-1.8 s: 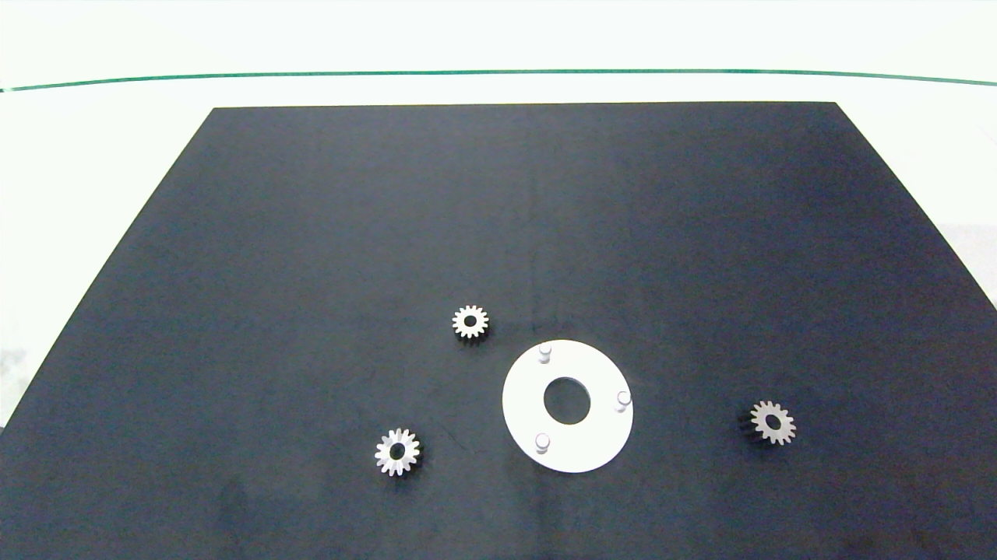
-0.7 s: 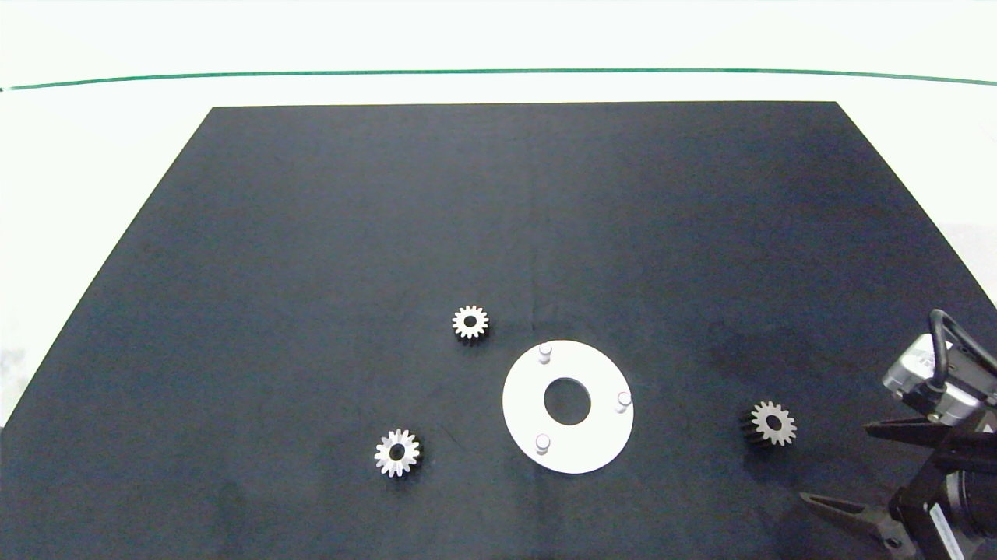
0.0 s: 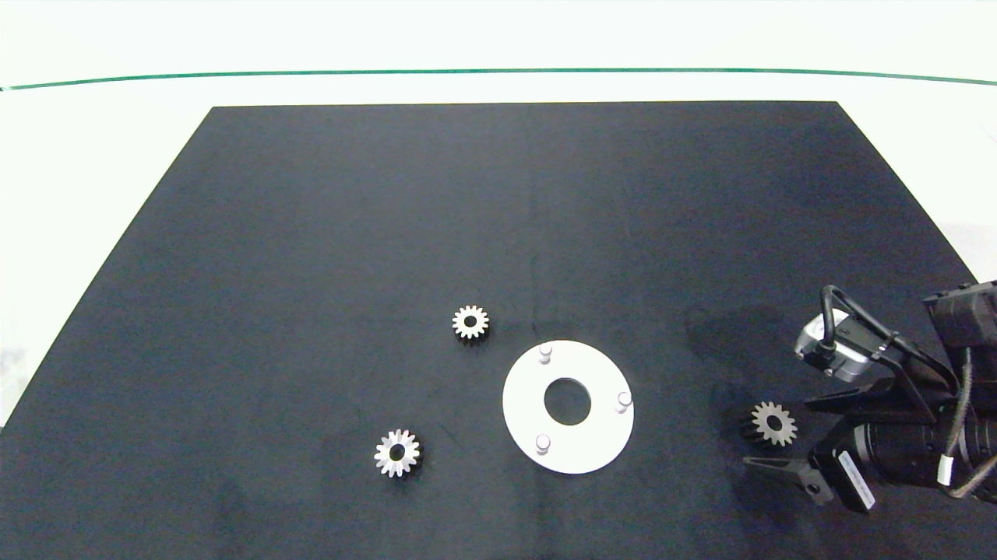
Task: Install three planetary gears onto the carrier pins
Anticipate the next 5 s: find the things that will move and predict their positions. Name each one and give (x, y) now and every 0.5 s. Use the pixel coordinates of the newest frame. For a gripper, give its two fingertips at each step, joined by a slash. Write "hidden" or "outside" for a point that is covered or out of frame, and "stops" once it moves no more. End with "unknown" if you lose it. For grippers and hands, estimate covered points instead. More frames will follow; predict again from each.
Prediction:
small metal gear: (770, 425) (770, 425) (770, 425) (769, 424) (768, 423) (768, 423) (776, 411) (757, 389) (712, 384) (660, 392) (641, 395)
robot's right gripper: (752, 456)/(812, 400) (745, 449)/(795, 403) (745, 436)/(787, 400) (748, 434)/(782, 406) (754, 430)/(777, 410) (758, 426)/(772, 414) (766, 413)/(776, 405) (772, 384)/(782, 372) (699, 381)/(709, 369) (655, 399)/(664, 385) (638, 398)/(647, 385)

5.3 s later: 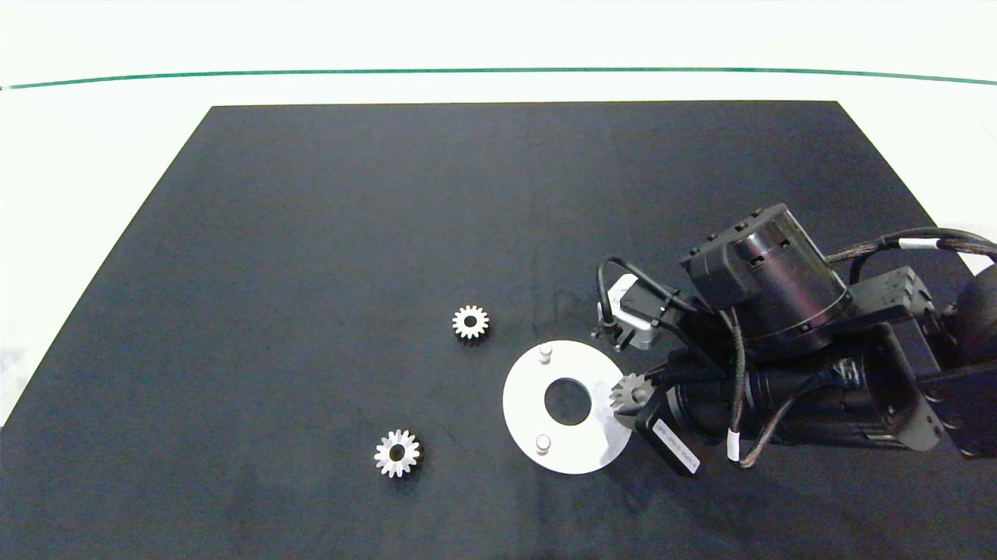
robot's left gripper: outside outside outside outside outside (13, 543)/outside (186, 469)/outside (276, 461)/outside (343, 435)/(406, 533) (373, 435)/(434, 524) (391, 438)/(442, 514)
robot's right gripper: (630, 398)/(639, 385) (624, 396)/(633, 384) (600, 433)/(652, 361) (600, 430)/(656, 360) (744, 394)/(821, 315) outside outside stops

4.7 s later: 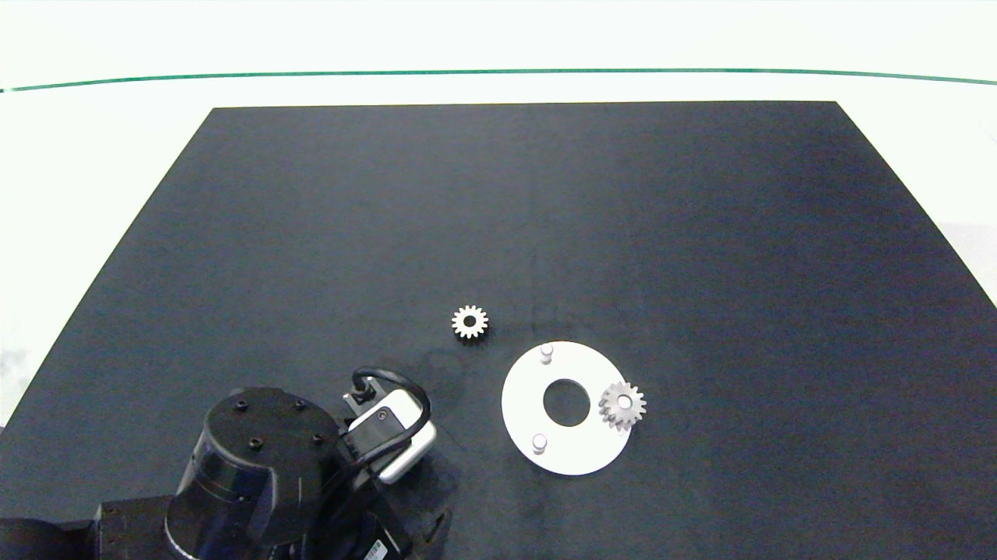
small metal gear: hidden hidden (397, 453) (397, 453) (404, 458) (406, 462) (423, 469) (441, 462) (453, 456) hidden hidden
robot's left gripper: (382, 432)/(441, 518) (394, 440)/(442, 511) (394, 433)/(434, 488) (400, 439)/(430, 481) (404, 446)/(425, 476) (410, 456)/(422, 472) (427, 460)/(436, 475) (448, 433)/(459, 449) (473, 438)/(484, 456) (503, 438)/(513, 457) (518, 438)/(529, 456)

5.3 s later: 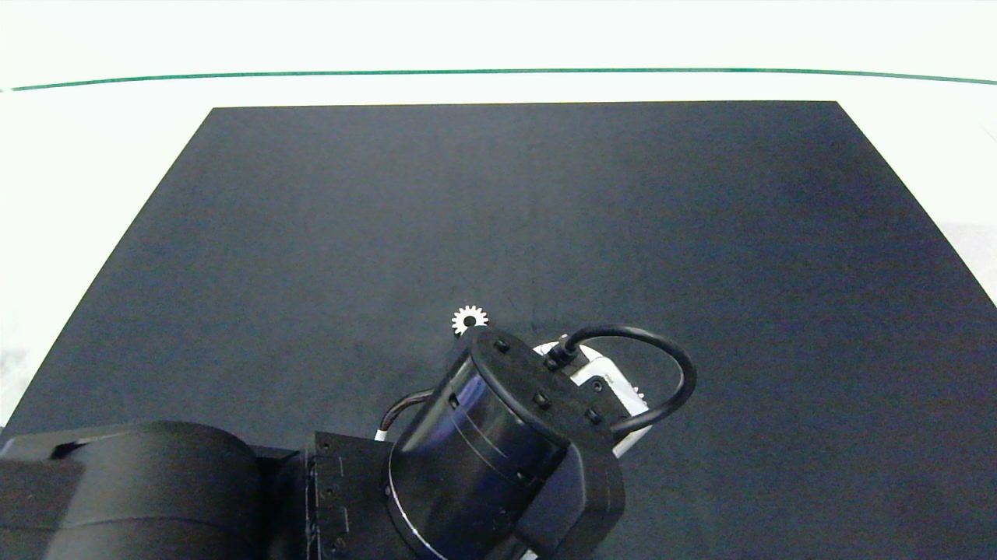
robot's left gripper: (531, 437)/(542, 455) (576, 451)/(587, 470) (570, 444)/(581, 462) (554, 435)/(565, 452) (549, 433)/(559, 450) (550, 437)/(560, 453) (556, 437)/(566, 454) (557, 438)/(566, 454) (554, 435)/(564, 451) stops

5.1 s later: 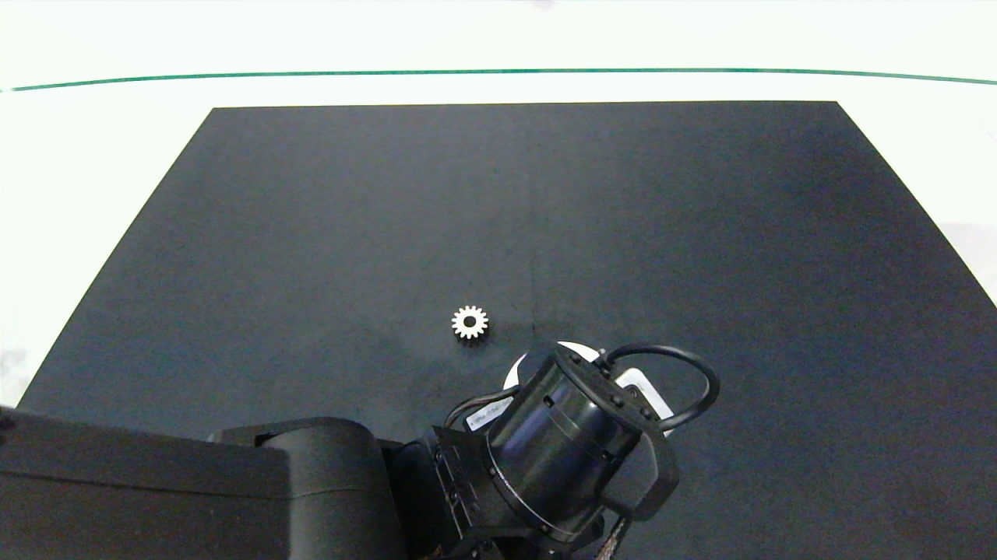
robot's left gripper: (550, 435)/(560, 451) (552, 434)/(562, 450) (546, 436)/(555, 452) (549, 431)/(558, 447) (526, 392)/(584, 486) (522, 378)/(582, 475) (454, 290)/(522, 370) (438, 286)/(503, 347) (445, 293)/(507, 351) (449, 304)/(506, 358) (451, 308)/(497, 353)

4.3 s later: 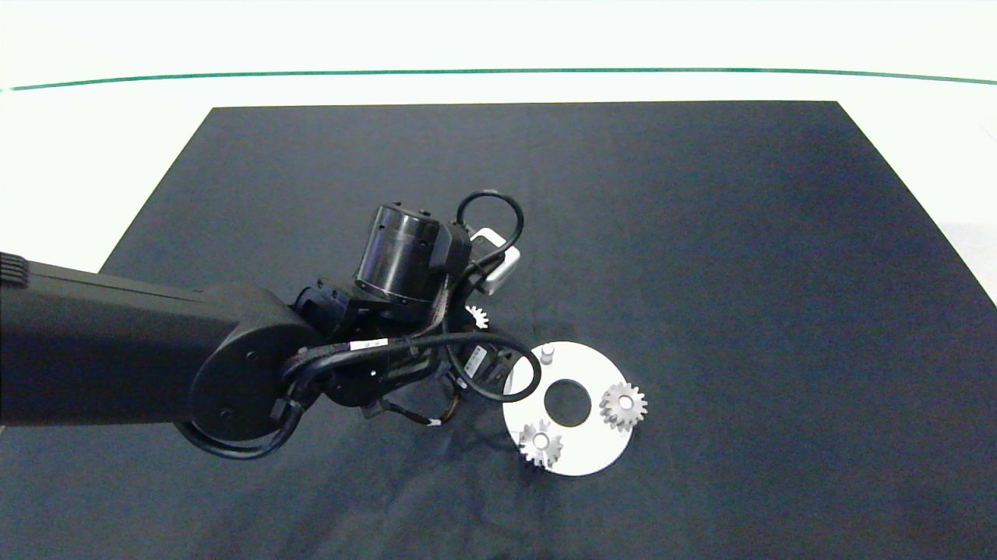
robot's left gripper: (448, 301)/(508, 358) (451, 306)/(501, 354) (453, 312)/(494, 352) (455, 315)/(486, 344) (460, 318)/(483, 339) (465, 323)/(478, 335) (468, 307)/(482, 320) (446, 281)/(511, 341) (435, 286)/(497, 344) (452, 304)/(505, 354) (458, 306)/(501, 346)

